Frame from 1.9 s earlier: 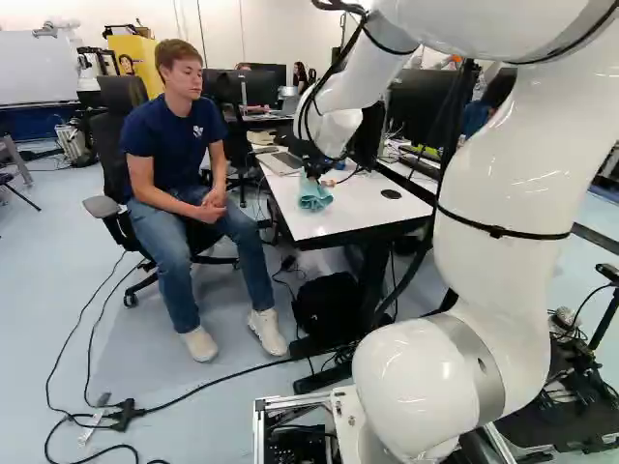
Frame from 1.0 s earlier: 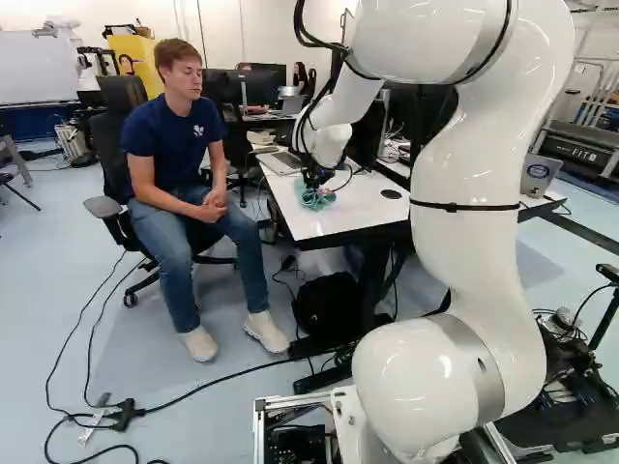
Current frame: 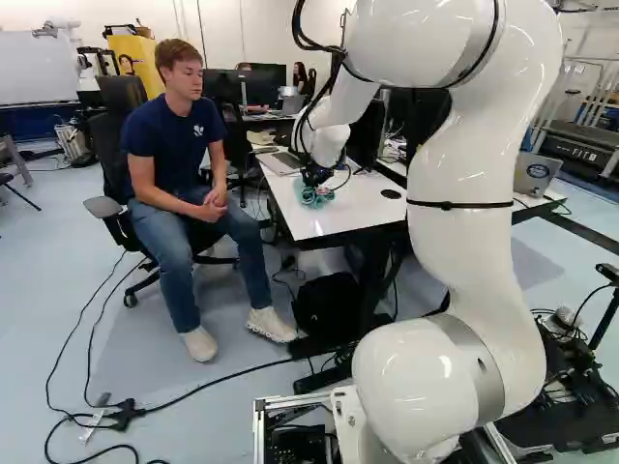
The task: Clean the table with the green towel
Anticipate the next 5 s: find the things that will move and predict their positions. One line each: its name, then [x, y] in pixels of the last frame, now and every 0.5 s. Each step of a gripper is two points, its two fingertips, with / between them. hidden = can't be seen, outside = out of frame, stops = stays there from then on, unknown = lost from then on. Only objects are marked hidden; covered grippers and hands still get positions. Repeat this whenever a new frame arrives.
robot's right gripper: [307, 189]/[309, 189] [302, 183]/[305, 183] [303, 187]/[306, 188] [308, 193]/[311, 194] [315, 196]/[317, 196] [314, 190]/[316, 190] [307, 185]/[309, 185] [309, 190]/[311, 190] [319, 195]/[321, 195] [319, 192]/[322, 192] [312, 187]/[314, 187]

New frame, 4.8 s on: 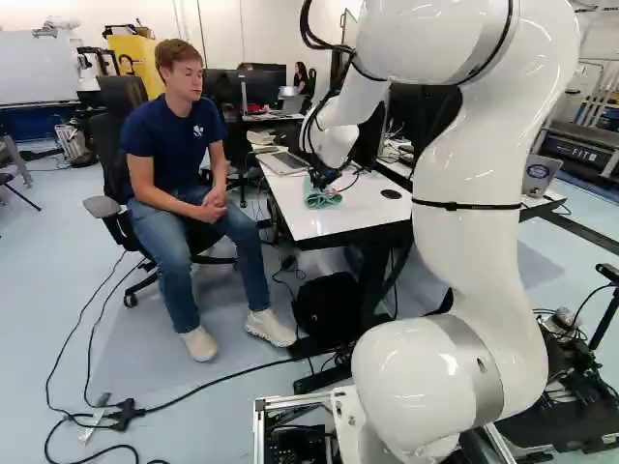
green towel: [320, 193] [316, 191] [315, 193] [317, 197] [324, 197] [330, 196] [340, 190] [351, 183] [363, 178] [374, 176] [383, 176]
robot's right gripper: [315, 189]/[317, 189] [308, 184]/[311, 184] [310, 188]/[312, 189] [312, 194]/[315, 195] [315, 193]/[317, 193] [324, 185]/[327, 185] [337, 175]/[340, 175] [350, 164]/[353, 165] [362, 161]/[364, 161] [373, 160]/[375, 160] [383, 159]/[386, 159]

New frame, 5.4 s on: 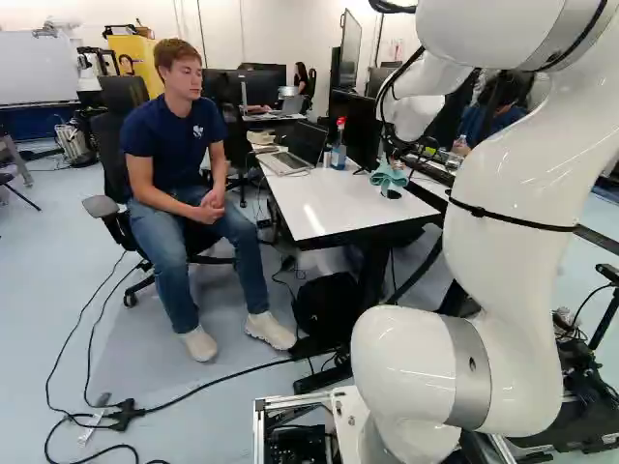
green towel: [388, 176] [387, 181] [385, 187] [384, 192] stops
robot's right gripper: [387, 158]/[390, 159] [387, 158]/[390, 159] [380, 156]/[399, 161] [373, 152]/[408, 162] [373, 152]/[408, 162] [370, 153]/[405, 162] [366, 153]/[401, 163] [361, 154]/[396, 163] [357, 155]/[393, 164] [355, 157]/[391, 166] [350, 163]/[387, 171]

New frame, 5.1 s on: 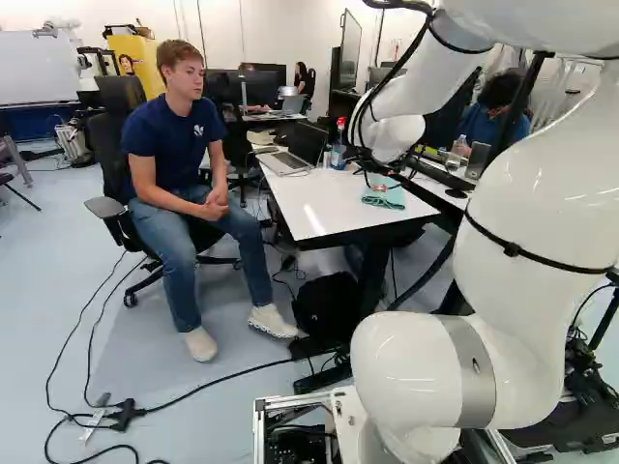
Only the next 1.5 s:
robot's right gripper: [349, 165]/[385, 172] [340, 176]/[378, 181] [330, 191]/[370, 193] [323, 202]/[364, 202]

